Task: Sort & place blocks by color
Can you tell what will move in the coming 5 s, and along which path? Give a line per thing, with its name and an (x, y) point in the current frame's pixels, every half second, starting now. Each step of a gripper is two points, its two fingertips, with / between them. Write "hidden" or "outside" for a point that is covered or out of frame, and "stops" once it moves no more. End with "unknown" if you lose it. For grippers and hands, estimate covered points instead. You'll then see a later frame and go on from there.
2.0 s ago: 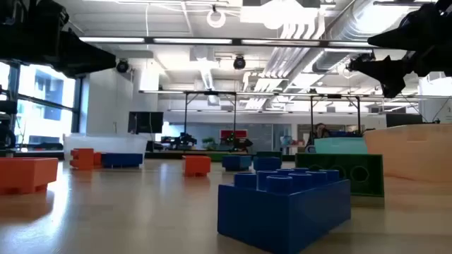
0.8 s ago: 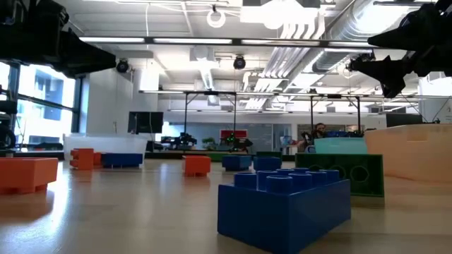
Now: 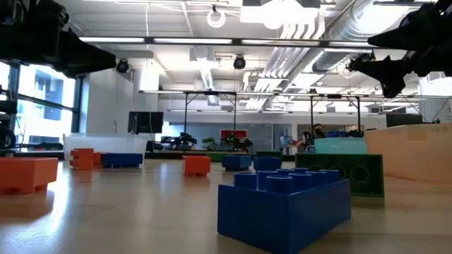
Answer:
robot's right gripper: (366, 44)/(353, 67) (366, 45)/(353, 67) (366, 45)/(353, 67) (366, 44)/(353, 67) (366, 44)/(353, 67) (366, 45)/(353, 67) (366, 44)/(353, 67) (363, 42)/(352, 68) (360, 14)/(353, 41) outside/(363, 7) outside

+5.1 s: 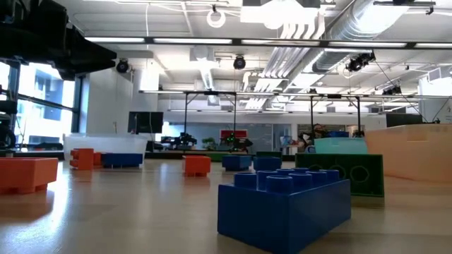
green toy brick: (269, 157) (269, 157) (269, 157) (269, 157) (269, 157) (269, 157) (269, 157) (269, 157) (270, 156) (270, 132) (292, 110)
robot's right gripper: outside outside/(332, 1) (299, 45)/(304, 50) (284, 98)/(290, 100) (267, 116)/(269, 117) (262, 136)/(263, 135) (267, 150)/(268, 149) (268, 160)/(270, 159) (270, 161)/(271, 161) (271, 136)/(272, 137) (285, 93)/(287, 94)

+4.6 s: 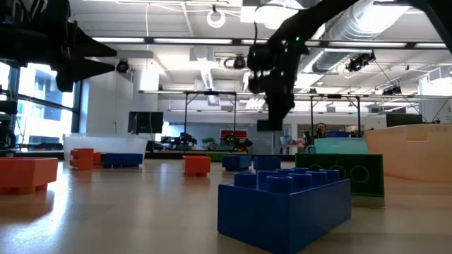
green toy brick: (270, 126) (298, 106) (326, 86) (337, 104) (349, 131) (351, 143) (350, 150) hidden hidden hidden hidden
robot's left gripper: (115, 67)/(117, 55) (115, 67)/(117, 55) (115, 68)/(117, 55) (114, 69)/(117, 56) (114, 69)/(117, 56) (115, 60)/(117, 43) (115, 56)/(117, 39) (115, 58)/(117, 37) (115, 27)/(117, 9) (131, 18)/(136, 3) (147, 59)/(152, 47)
robot's right gripper: (271, 127)/(272, 128) (296, 86)/(297, 87) (328, 83)/(330, 84) (333, 108)/(337, 108) (347, 138)/(352, 137) (350, 149)/(356, 149) (346, 149)/(353, 149) (339, 144)/(355, 145) (328, 108)/(342, 113) (318, 93)/(330, 99) (317, 92)/(329, 98)

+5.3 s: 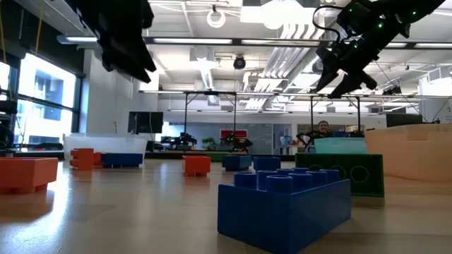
blue toy brick: (121, 160) (121, 160) (121, 160) (121, 160) (120, 160) (128, 148) (142, 122) (140, 113) (127, 120) (121, 132) (121, 145)
robot's left gripper: (151, 84)/(156, 75) (145, 123)/(154, 117) (139, 142)/(149, 140) (129, 157)/(139, 156) (121, 165)/(129, 166) (131, 158)/(134, 157) (155, 115)/(159, 113) (141, 113)/(145, 113) (126, 121)/(131, 121) (120, 136)/(126, 136) (119, 136)/(127, 137)
robot's right gripper: (316, 92)/(328, 98) (316, 91)/(327, 98) (316, 92)/(328, 100) (316, 92)/(328, 100) (315, 91)/(327, 99) (306, 69)/(317, 77) (297, 56)/(306, 67) (293, 48)/(303, 60) (294, 43)/(304, 55) (290, 44)/(302, 57) (284, 52)/(295, 66)

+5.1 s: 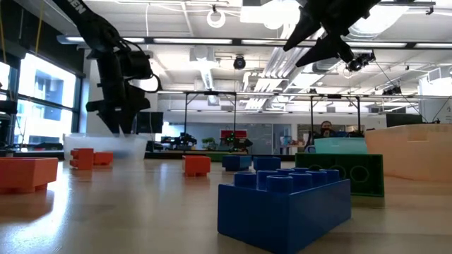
robot's left gripper: (118, 136)/(127, 137) (124, 130)/(133, 129) (144, 107)/(150, 105) (142, 89)/(145, 83) (132, 71)/(134, 59) (105, 50)/(100, 29) (80, 35)/(73, 8) (79, 33)/(74, 8) (93, 34)/(91, 10) stops
robot's right gripper: (284, 51)/(295, 65) (279, 33)/(289, 51) outside outside outside outside/(281, 14) (283, 6)/(282, 37) (309, 7)/(302, 41) (336, 82)/(322, 103) (329, 133)/(315, 147) (341, 156)/(326, 166)

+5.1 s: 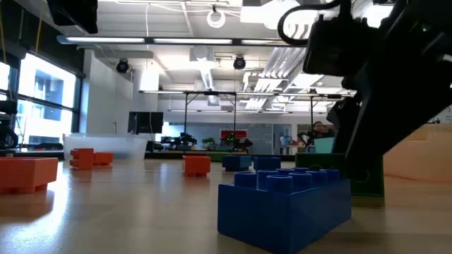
green toy brick: (340, 175) (314, 146) (289, 117) (299, 100) (325, 100) (346, 117) (352, 135) hidden hidden hidden hidden
robot's left gripper: (95, 32)/(92, 8) (96, 32)/(92, 8) (116, 40)/(111, 24) (140, 54)/(140, 45) (145, 55)/(147, 46) (136, 54)/(138, 39) (110, 54)/(109, 33) (54, 45)/(32, 12) (24, 79)/outside outside outside
robot's right gripper: (344, 172)/(329, 178) (341, 180)/(337, 182) (293, 128)/(295, 133) (288, 90)/(292, 93) (328, 104)/(333, 104) (349, 118)/(353, 117) (352, 138)/(355, 137) (353, 141)/(359, 139) (345, 130)/(354, 126) (320, 101)/(330, 100) (320, 99)/(329, 99)

